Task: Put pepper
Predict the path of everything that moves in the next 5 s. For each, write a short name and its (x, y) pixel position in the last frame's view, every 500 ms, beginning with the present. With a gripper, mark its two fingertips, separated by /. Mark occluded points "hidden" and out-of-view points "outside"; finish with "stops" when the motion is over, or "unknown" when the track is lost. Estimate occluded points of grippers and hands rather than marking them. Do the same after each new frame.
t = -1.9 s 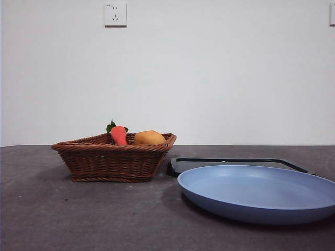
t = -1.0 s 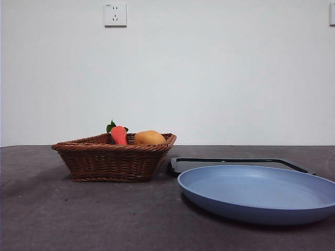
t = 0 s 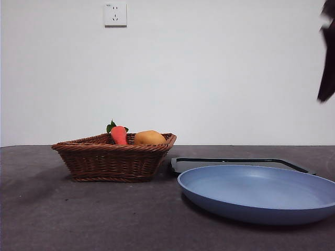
blue plate: (260, 194) (259, 194) (262, 175) (269, 97) (274, 51) (274, 51) (275, 53) (240, 106) (222, 121) (222, 122) (242, 118)
green pepper: hidden hidden hidden hidden hidden hidden (120, 136) (160, 73) (189, 106) (199, 115) (226, 112)
left gripper: outside outside outside (57, 70)/(80, 56) (109, 132)/(131, 130) (107, 164)/(122, 163) (112, 145)/(122, 143) (153, 85)/(164, 79) (180, 117)/(192, 112) (183, 122)/(201, 119) (165, 38)/(183, 24)
right gripper: (320, 101)/(334, 107) (313, 156)/(323, 162) (312, 166)/(319, 173) (323, 86)/(330, 93) (334, 40)/(334, 48) (334, 40)/(334, 47) (334, 42)/(334, 49) (295, 98)/(300, 104) (276, 113)/(282, 119) (276, 113)/(283, 119) (293, 114)/(299, 119)

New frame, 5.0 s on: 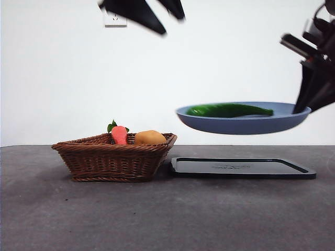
blue plate: (243, 118) (241, 152) (243, 159) stops
green pepper: (227, 111) (231, 147) (234, 155) stops
right gripper: (294, 114)/(299, 119) (283, 150)/(288, 154) (284, 157)/(290, 160) (290, 110)/(307, 116) outside outside outside outside outside outside outside

